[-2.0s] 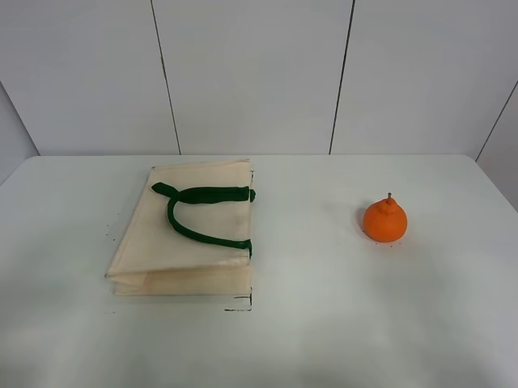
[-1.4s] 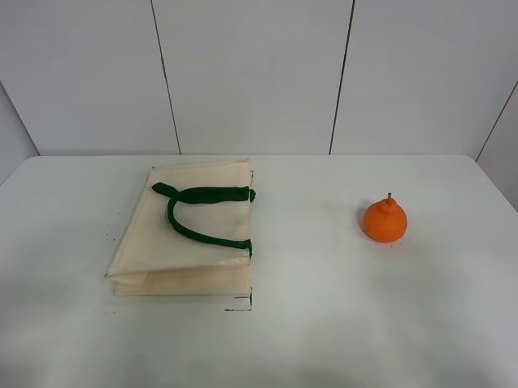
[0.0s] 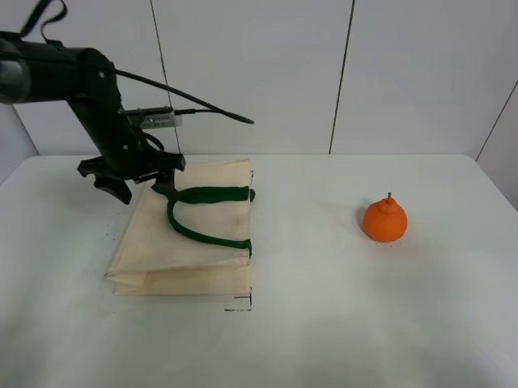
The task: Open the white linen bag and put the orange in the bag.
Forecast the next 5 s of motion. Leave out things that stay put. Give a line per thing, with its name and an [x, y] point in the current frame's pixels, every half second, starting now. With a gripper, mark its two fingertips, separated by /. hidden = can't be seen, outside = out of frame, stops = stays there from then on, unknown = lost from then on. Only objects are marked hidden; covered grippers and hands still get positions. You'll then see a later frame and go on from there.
white linen bag with green handles: [188, 230] [188, 230] [188, 230] [188, 230] [189, 227] [191, 223] [193, 220] stops
left gripper: [128, 204]/[172, 199] [146, 217]/[186, 214] [157, 217]/[192, 213] [167, 226]/[183, 224] [162, 187]/[174, 186] [154, 135]/[165, 136] [146, 83]/[155, 86] [147, 82]/[157, 84] [148, 81]/[158, 82] stops
right gripper: outside outside outside outside outside outside outside outside [371, 206]/[416, 200] [364, 222]/[402, 216] [376, 219]/[394, 207]

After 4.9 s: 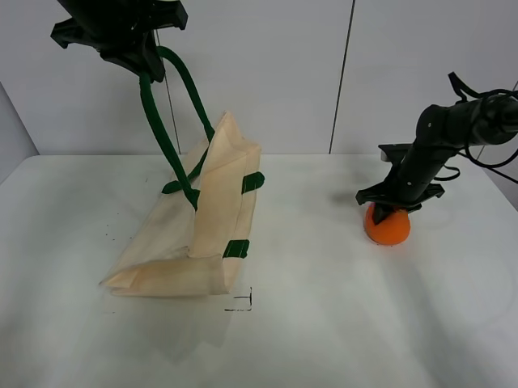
orange: [387, 223] [360, 192] [295, 170] [255, 178] [235, 192] [224, 222] [204, 236] [187, 240] stops
right gripper: [376, 224]/[393, 213] [349, 190]/[368, 179] [282, 167]/[301, 157] [243, 175]/[261, 166] [223, 186]/[244, 178] [208, 195]/[245, 195] [217, 212]/[261, 211] [255, 223]/[300, 218] [319, 215]/[370, 210] [383, 207]/[440, 202] [454, 234]/[498, 230]

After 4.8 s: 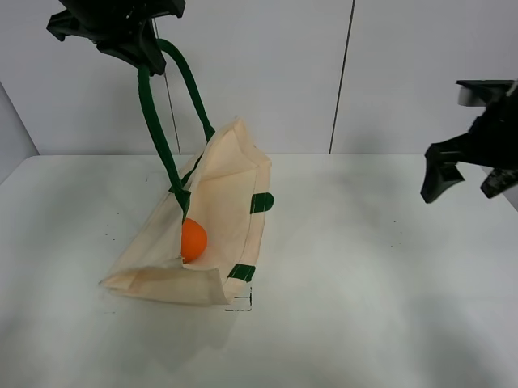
white linen bag with green handles: [199, 224] [199, 224] [199, 224] [198, 235] [198, 240] stops
left gripper: [151, 74]/[161, 74] [151, 74]/[161, 74] [151, 74]/[161, 74] [164, 127]/[173, 127] [159, 163]/[186, 163] [132, 191]/[179, 188] [57, 224]/[106, 218] [33, 283]/[71, 276] [8, 342]/[37, 335] outside outside
right gripper: [427, 202]/[488, 197] [508, 298]/[516, 295] outside outside outside outside outside outside outside outside outside

